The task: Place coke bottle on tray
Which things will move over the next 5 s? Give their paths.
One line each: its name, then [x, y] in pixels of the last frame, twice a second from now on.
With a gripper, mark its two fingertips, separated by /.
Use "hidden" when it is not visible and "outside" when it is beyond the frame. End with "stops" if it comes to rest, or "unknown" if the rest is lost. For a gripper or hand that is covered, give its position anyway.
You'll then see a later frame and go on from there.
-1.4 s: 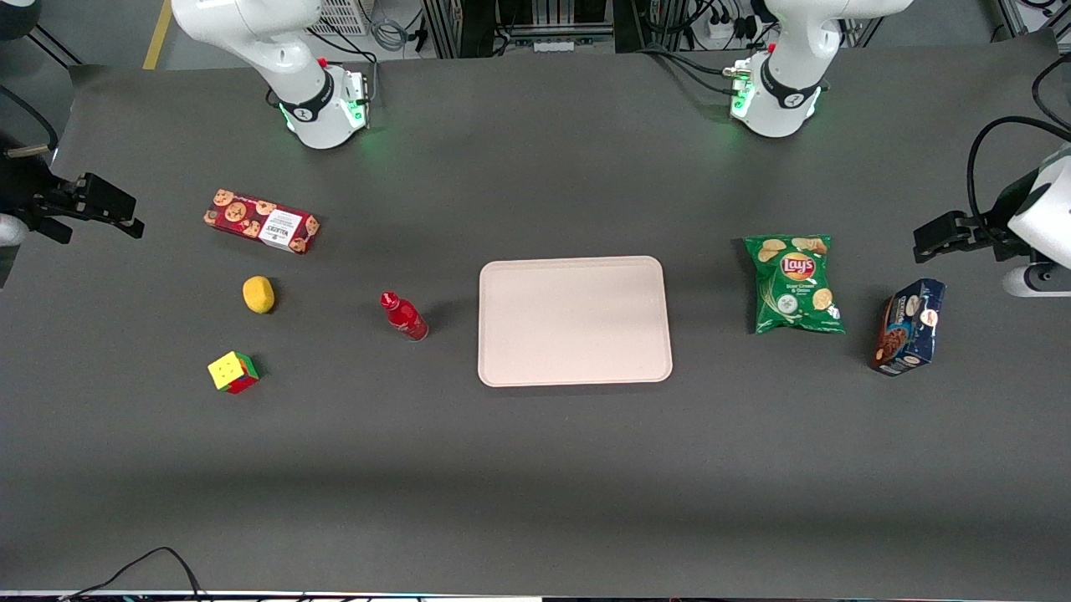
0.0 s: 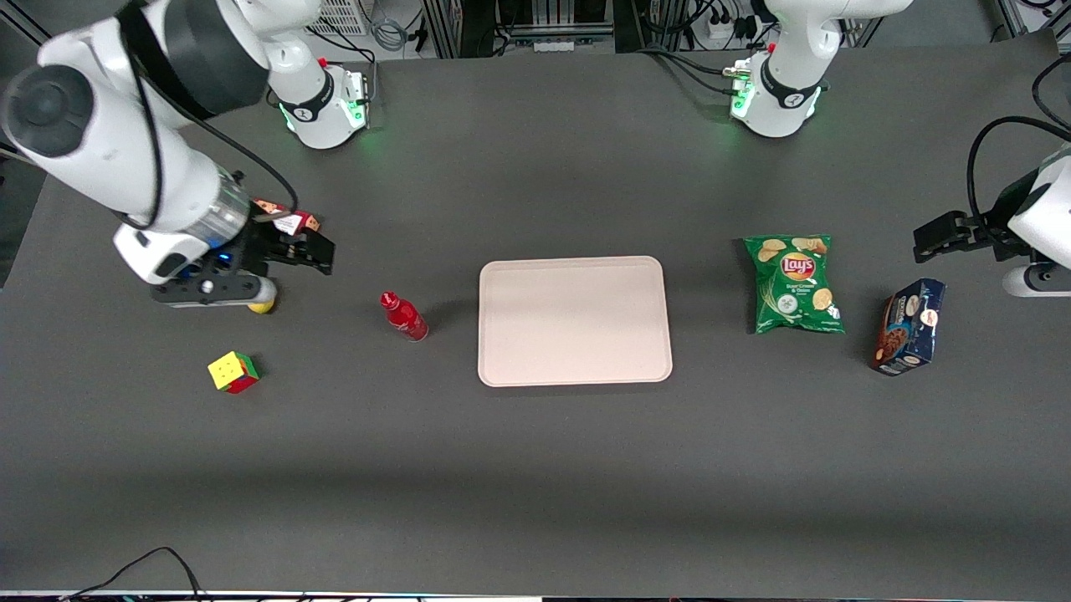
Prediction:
red coke bottle: [403, 316] [403, 316] [403, 316] [403, 316] [403, 316] [405, 316] [406, 317] [412, 309] [428, 288] [444, 268] [486, 295]
gripper: [270, 272]/[329, 270] [343, 302]/[395, 299] [361, 303]/[409, 300] [366, 300]/[414, 297] [371, 303]/[416, 300] [379, 305]/[411, 303] [388, 306]/[404, 305] [375, 301]/[392, 300] [359, 262]/[379, 261] [424, 243]/[445, 242] [479, 269]/[499, 269]

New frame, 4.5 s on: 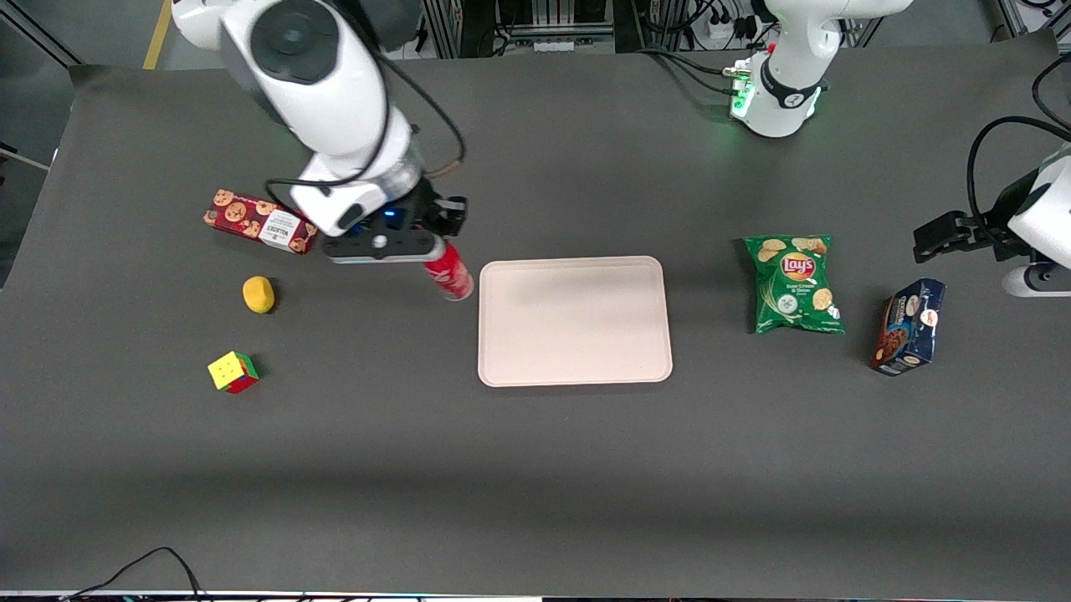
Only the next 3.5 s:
red coke bottle: [444, 268] [486, 295] [503, 312] [505, 320] stops
gripper: [424, 243]/[445, 242] [479, 269]/[499, 269] [497, 304]/[515, 304] [496, 305]/[514, 306] [499, 308]/[516, 308] [492, 310]/[519, 311] [464, 317]/[515, 321] [339, 300]/[395, 307]

